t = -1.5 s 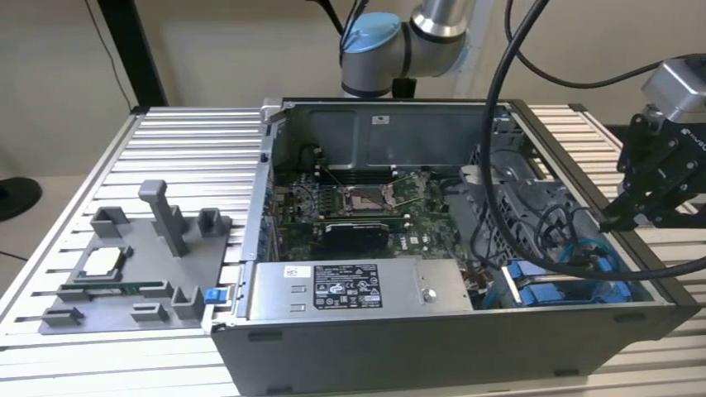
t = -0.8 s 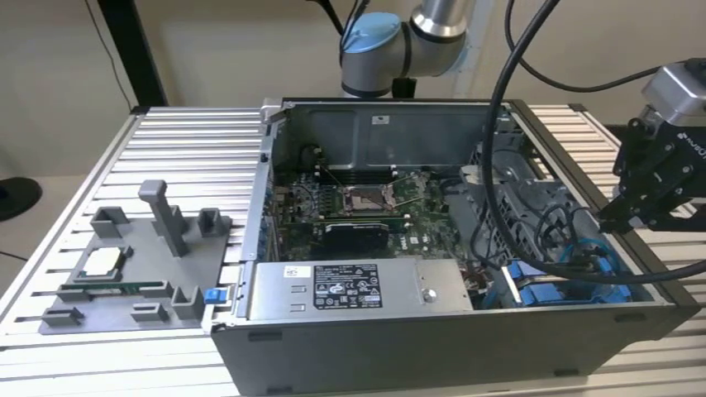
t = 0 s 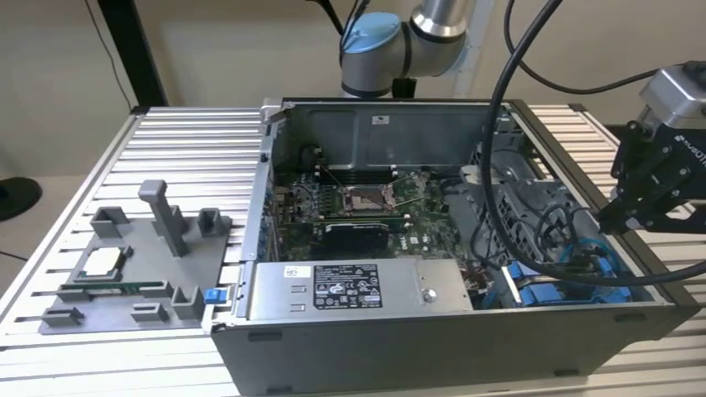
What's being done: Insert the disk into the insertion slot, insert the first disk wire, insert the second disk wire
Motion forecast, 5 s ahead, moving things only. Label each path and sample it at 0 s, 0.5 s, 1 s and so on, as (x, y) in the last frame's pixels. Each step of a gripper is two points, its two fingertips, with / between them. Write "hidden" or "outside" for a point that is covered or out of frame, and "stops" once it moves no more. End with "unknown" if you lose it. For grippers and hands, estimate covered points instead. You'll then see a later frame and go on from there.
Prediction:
gripper: (599, 185)/(640, 252) (609, 223)/(609, 223) (610, 221)/(610, 221) (605, 214)/(605, 214) (587, 214)/(587, 214) (567, 215)/(567, 215) (566, 223)/(566, 223) (571, 234)/(571, 234) (575, 242)/(575, 242) stops

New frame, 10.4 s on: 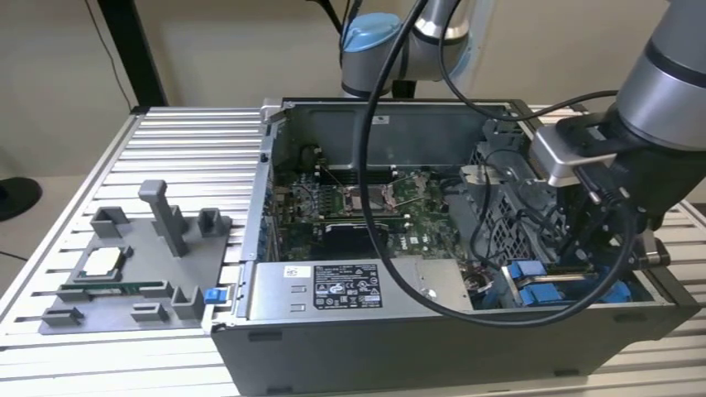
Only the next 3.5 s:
gripper: (569, 255)/(569, 255) (568, 255)/(568, 255) (567, 257)/(567, 257) (566, 259)/(566, 259) (553, 222)/(592, 284) (561, 205)/(607, 273) (570, 190)/(620, 259) (575, 181)/(628, 250)

